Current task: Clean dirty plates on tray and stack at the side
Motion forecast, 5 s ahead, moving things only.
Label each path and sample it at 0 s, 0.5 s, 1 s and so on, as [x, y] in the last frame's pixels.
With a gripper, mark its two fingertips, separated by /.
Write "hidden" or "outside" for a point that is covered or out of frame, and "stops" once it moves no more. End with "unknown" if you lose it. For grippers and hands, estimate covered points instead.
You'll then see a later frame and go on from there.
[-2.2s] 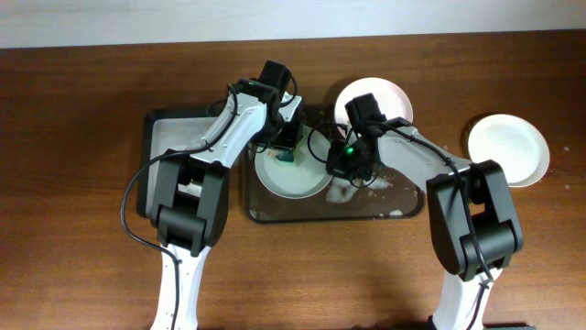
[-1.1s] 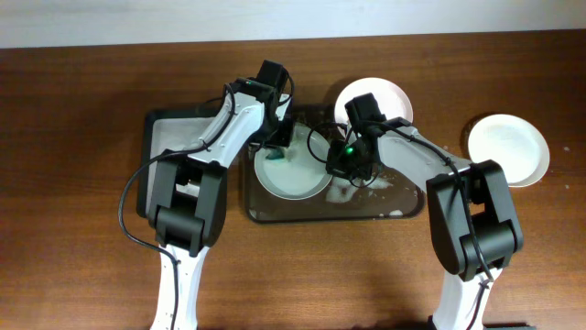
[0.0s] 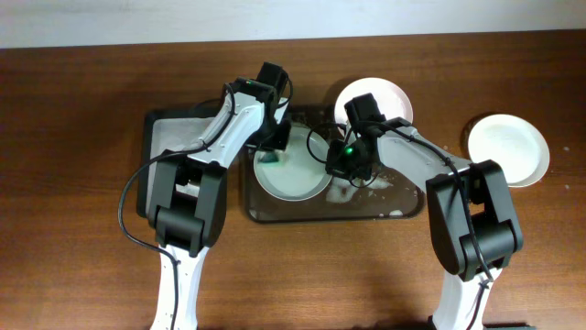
green sponge: [269, 158] [280, 172] [285, 162] [274, 171] [298, 161] [290, 162] [284, 166] [276, 165] [286, 159] [268, 166] [266, 147]
pale green plate: [293, 164] [293, 166] [293, 165] [294, 165] [295, 163] [295, 163] [295, 162] [295, 162] [294, 162] [295, 164] [357, 129]
robot's left gripper: [272, 151]/[272, 151] [287, 167]/[287, 167] [286, 148]/[286, 148] [281, 173]/[281, 173] [303, 150]/[303, 150] [269, 156]/[269, 156] [296, 151]/[296, 151] [275, 167]/[275, 167] [289, 147]/[289, 147] [265, 163]/[265, 163] [269, 116]/[269, 116]
robot's right gripper: [330, 172]/[330, 172] [329, 173]/[330, 173] [330, 172]/[330, 172] [330, 172]/[330, 172] [331, 171]/[331, 171] [331, 171]/[331, 171] [331, 171]/[331, 171] [331, 171]/[331, 171] [331, 171]/[331, 171] [331, 172]/[331, 172] [388, 144]/[388, 144]

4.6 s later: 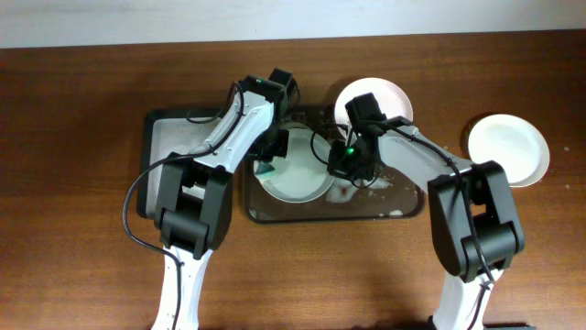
green sponge: [265, 170] [266, 141] [267, 128] stops
pale green plate: [295, 165] [373, 120] [416, 87] [424, 79] [423, 79] [423, 77] [416, 70] [406, 63] [410, 63] [414, 64] [407, 77]
robot's left gripper: [265, 160]/[265, 160] [269, 116]/[269, 116] [270, 113]/[270, 113] stops
robot's right gripper: [335, 174]/[335, 174] [407, 133]/[408, 134] [469, 105]/[469, 105] [459, 86]/[459, 86] [457, 82]/[457, 82] [456, 82]/[456, 82] [452, 63]/[452, 63] [437, 63]/[437, 63] [457, 68]/[457, 68] [445, 60]/[445, 60] [431, 71]/[431, 71]

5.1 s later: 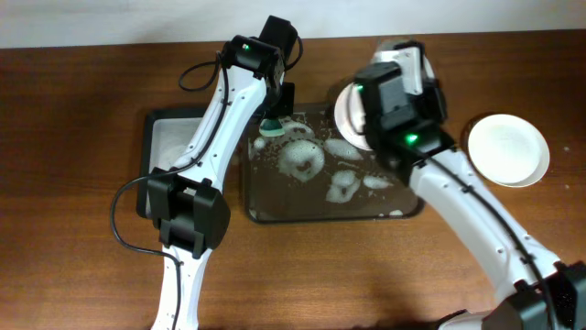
pale green plate: [406, 81] [452, 101] [531, 127] [520, 145] [501, 141] stops
pinkish white plate: [374, 114] [374, 114] [374, 114] [374, 114] [374, 114] [374, 114] [374, 114] [372, 117] [365, 132] [360, 144] [360, 143]
robot's right gripper: [435, 84]/[435, 84] [502, 117]/[502, 117] [563, 163]/[563, 164] [552, 172]/[552, 172] [527, 161]/[535, 170] [427, 104]/[435, 107] [373, 130]/[379, 132] [358, 148]/[365, 149] [354, 148]/[361, 150] [342, 163]/[347, 164] [393, 134]/[405, 137]

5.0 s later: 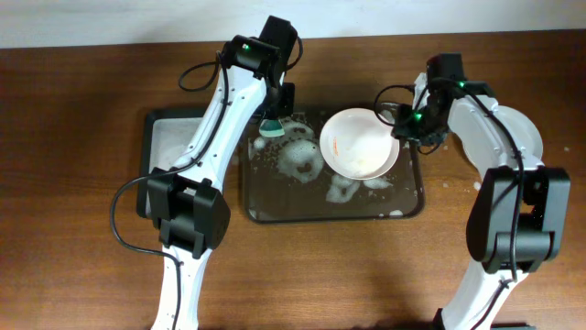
green sponge: [271, 127] [272, 126] [272, 126] [272, 126] [272, 126] [275, 125] [280, 126] [287, 132] [292, 138] [295, 144] [299, 150]
pinkish white plate: [360, 143] [361, 143] [365, 144] [366, 144] [362, 145] [347, 149] [332, 151] [322, 149] stops
robot's left gripper: [274, 114]/[274, 114] [275, 112]/[275, 112] [275, 112]/[275, 112] [275, 112]/[275, 112] [275, 112]/[275, 112] [277, 110]/[277, 110] [283, 114]/[283, 114] [293, 121]/[293, 121] [302, 141]/[302, 141] [316, 149]/[316, 149] [295, 133]/[295, 133]
robot's right gripper: [393, 134]/[405, 137] [388, 138]/[395, 138] [381, 135]/[390, 135] [399, 135]/[408, 134] [396, 145]/[399, 145] [384, 162]/[384, 163] [357, 153]/[358, 153] [354, 151]/[355, 151] stops

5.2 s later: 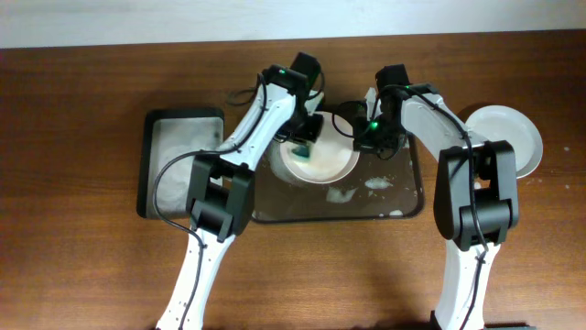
green sponge: [300, 152] [301, 156] [301, 161] [317, 153] [306, 152] [293, 152] [297, 149] [303, 148] [309, 155] [299, 154] [288, 152]
robot's left gripper: [310, 144]/[310, 144] [315, 135]/[315, 135] [301, 151]/[301, 151] [328, 145]/[328, 145] [296, 129]/[296, 129] [307, 153]/[307, 153] [318, 149]/[318, 149] [302, 142]/[302, 142] [320, 151]/[320, 151] [307, 124]/[307, 124] [287, 145]/[287, 145]

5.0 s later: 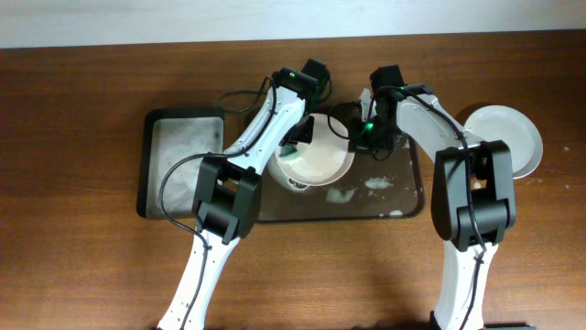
green sponge: [288, 152] [311, 166] [311, 162] [293, 144] [278, 142] [277, 142] [298, 153] [308, 154] [314, 155] [307, 154] [293, 152]
robot's left gripper: [287, 145]/[287, 145] [321, 163]/[321, 163] [314, 153]/[314, 153] [292, 131]/[292, 131] [281, 142]/[281, 142] [273, 127]/[273, 127] [303, 148]/[303, 148] [309, 145]/[309, 145] [318, 145]/[318, 145] [309, 146]/[309, 146] [289, 143]/[289, 143]

